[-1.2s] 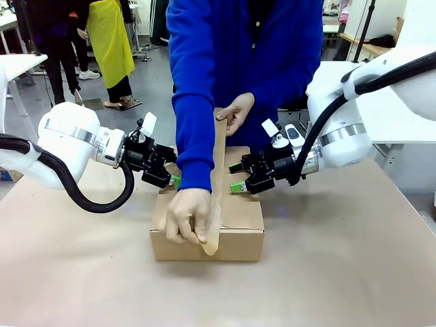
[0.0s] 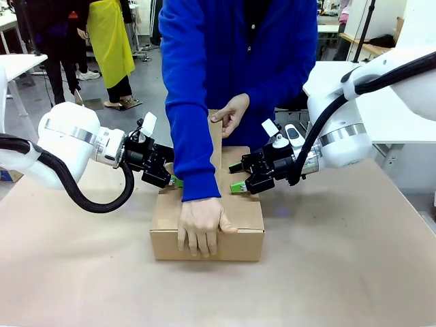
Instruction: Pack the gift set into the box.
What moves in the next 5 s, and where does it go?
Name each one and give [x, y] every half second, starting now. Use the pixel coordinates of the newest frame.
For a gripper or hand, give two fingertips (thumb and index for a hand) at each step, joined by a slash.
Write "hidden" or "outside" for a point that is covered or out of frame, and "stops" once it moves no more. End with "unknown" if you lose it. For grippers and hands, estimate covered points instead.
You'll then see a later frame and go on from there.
brown packing tape strip: [212, 187] [212, 187] [211, 187] [211, 187] [211, 189] [211, 193] [211, 195] [211, 198] stops
small brown tape scrap: [215, 117] [213, 117] [213, 117] [214, 117] hidden hidden hidden [236, 133] [249, 137] [257, 141] hidden
hand on the left: [237, 230]/[213, 254] [236, 211]/[214, 245] [234, 185]/[218, 223] [234, 168]/[217, 202] [240, 149]/[217, 181] [237, 151]/[217, 181] [233, 145]/[218, 166] [229, 140]/[218, 151] [220, 146]/[213, 152] [220, 146]/[213, 154] outside
hand on the right: [212, 120]/[221, 127] [211, 121]/[220, 128] [211, 121]/[219, 128] [211, 122]/[220, 129] [213, 116]/[221, 129] [216, 127]/[221, 137] [223, 132]/[225, 140] [231, 136]/[230, 143] [250, 141]/[248, 146] [260, 148]/[260, 150] [263, 152]/[268, 154]
robot's left gripper: [185, 184]/[188, 164] [185, 184]/[188, 164] [185, 184]/[188, 164] [185, 184]/[188, 164] [185, 184]/[188, 164] [185, 184]/[188, 164] [185, 184]/[188, 164] [185, 184]/[188, 164] [185, 184]/[188, 164] [185, 184]/[188, 164] [177, 179]/[180, 159]
robot's right gripper: [229, 172]/[232, 188] [229, 172]/[232, 187] [229, 172]/[232, 188] [229, 172]/[232, 188] [229, 172]/[232, 188] [229, 172]/[232, 188] [229, 172]/[232, 188] [229, 172]/[232, 188] [229, 172]/[232, 188] [229, 171]/[232, 187] [236, 164]/[238, 180]

